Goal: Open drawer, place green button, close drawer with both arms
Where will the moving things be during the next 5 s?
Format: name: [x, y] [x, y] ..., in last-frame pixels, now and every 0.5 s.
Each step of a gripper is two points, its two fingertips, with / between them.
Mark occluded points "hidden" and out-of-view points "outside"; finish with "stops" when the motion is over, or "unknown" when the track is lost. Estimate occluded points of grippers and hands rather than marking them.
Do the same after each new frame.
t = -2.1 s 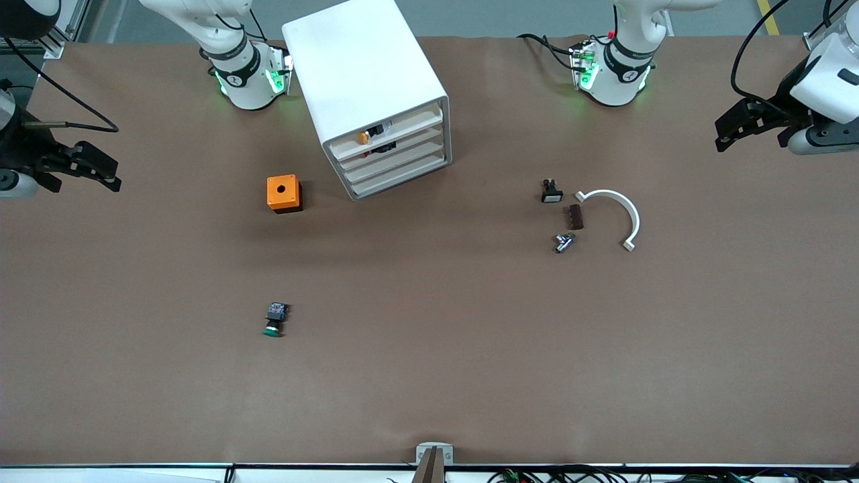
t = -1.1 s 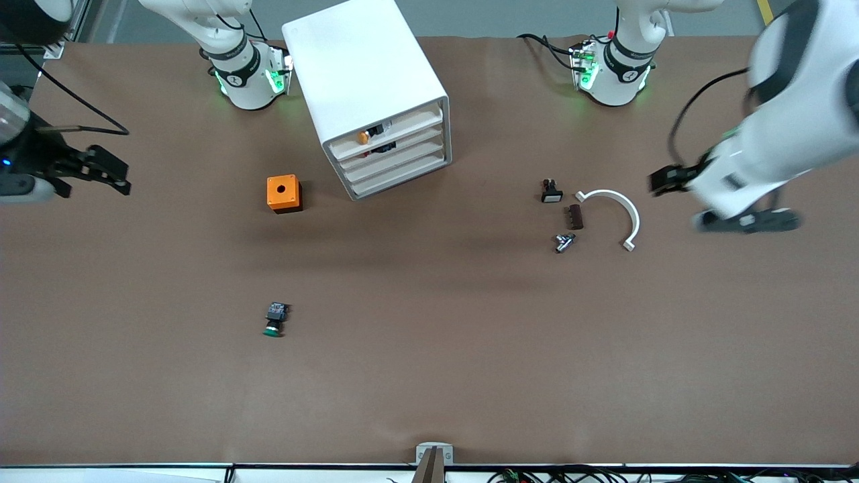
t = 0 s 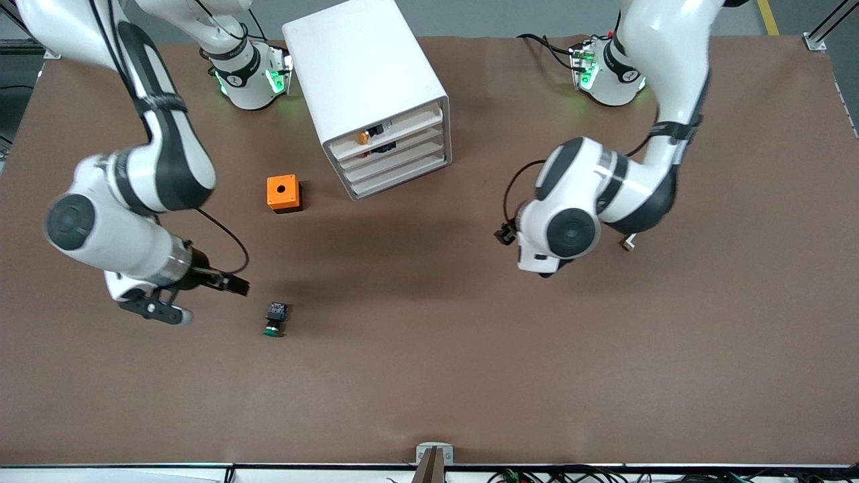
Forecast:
green push button: [275, 319] [275, 319] [275, 319] [275, 319] [272, 320] [269, 322] [268, 320] [271, 314] [281, 303] [320, 275] [359, 247]
white drawer: [385, 145] [385, 145] [385, 145] [385, 145] [385, 145] [385, 145] [385, 145] [386, 146] [389, 153] [393, 163] [398, 172]
robot's left gripper: [504, 226]/[534, 200] [472, 212]/[494, 180] [446, 197]/[464, 164] [429, 188]/[438, 155] [421, 181]/[423, 158] [420, 179]/[418, 160] [412, 167]/[411, 151] [408, 157]/[408, 153] [415, 173]/[414, 169] [428, 203]/[427, 199] [428, 218]/[426, 202]
robot's right gripper: [210, 282]/[247, 292] [255, 302]/[286, 314] [260, 305]/[291, 316] [266, 306]/[290, 315] [268, 309]/[282, 314] [266, 310]/[280, 314] [263, 305]/[277, 310] [264, 297]/[280, 302] [277, 285]/[292, 292] [306, 268]/[320, 278] [361, 233]/[373, 246]

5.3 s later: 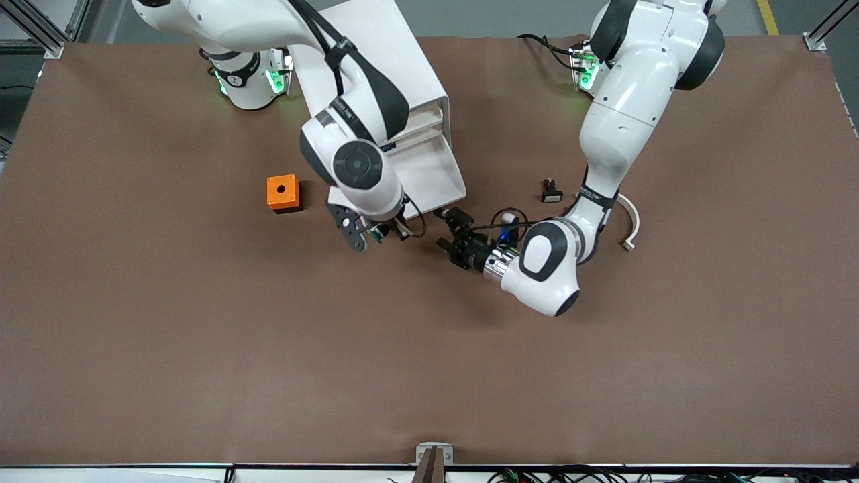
green push button: [383, 229] [405, 204] [405, 205] [405, 206] [404, 206] [405, 205] [405, 205] [405, 205] [401, 193] [393, 174] hidden
white drawer: [401, 178] [401, 178] [401, 178] [401, 178] [401, 178] [401, 178] [401, 178] [401, 177] [397, 167] [389, 153] [386, 147]
robot's left gripper: [437, 238]/[434, 212] [466, 273]/[463, 242] [500, 278]/[500, 242] [505, 276]/[510, 238] [487, 261]/[501, 226] [450, 257]/[475, 230] [425, 237]/[456, 220] [406, 224]/[438, 210] [400, 213]/[432, 200] [386, 191]/[417, 178] [380, 181]/[411, 168]
robot's right gripper: [391, 212]/[400, 226] [411, 192]/[418, 206] [412, 192]/[418, 206] [410, 189]/[419, 209] [387, 195]/[404, 227] [313, 226]/[334, 261] [243, 241]/[270, 273] [157, 233]/[194, 254] [83, 202]/[129, 214] [72, 171]/[122, 180] [55, 174]/[107, 182]

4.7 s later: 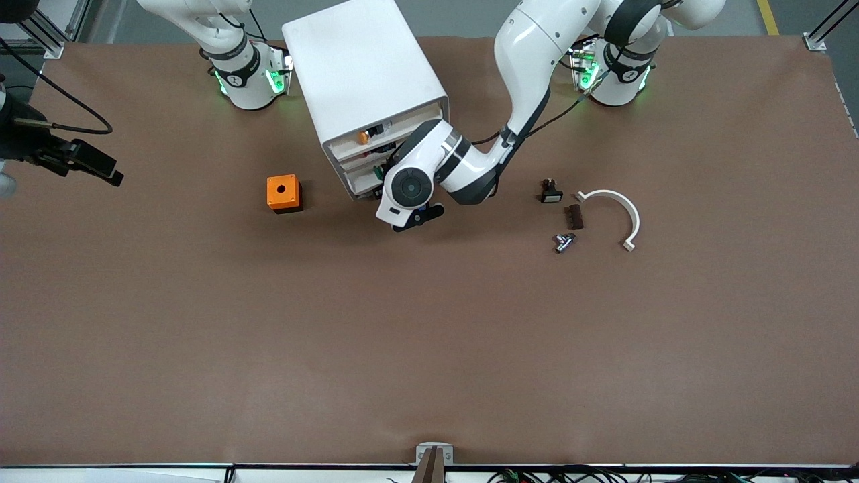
robot's left gripper: [384, 188]/[415, 175] [379, 182]/[410, 169] [377, 182]/[407, 168] [408, 235]/[438, 215] [485, 280]/[513, 251] [559, 260]/[593, 230] [663, 205]/[712, 186] [729, 161]/[785, 150] [738, 126]/[794, 117] [717, 111]/[773, 104] [716, 126]/[773, 120]
robot's right gripper: [70, 172]/[119, 181] [47, 177]/[100, 183] stops

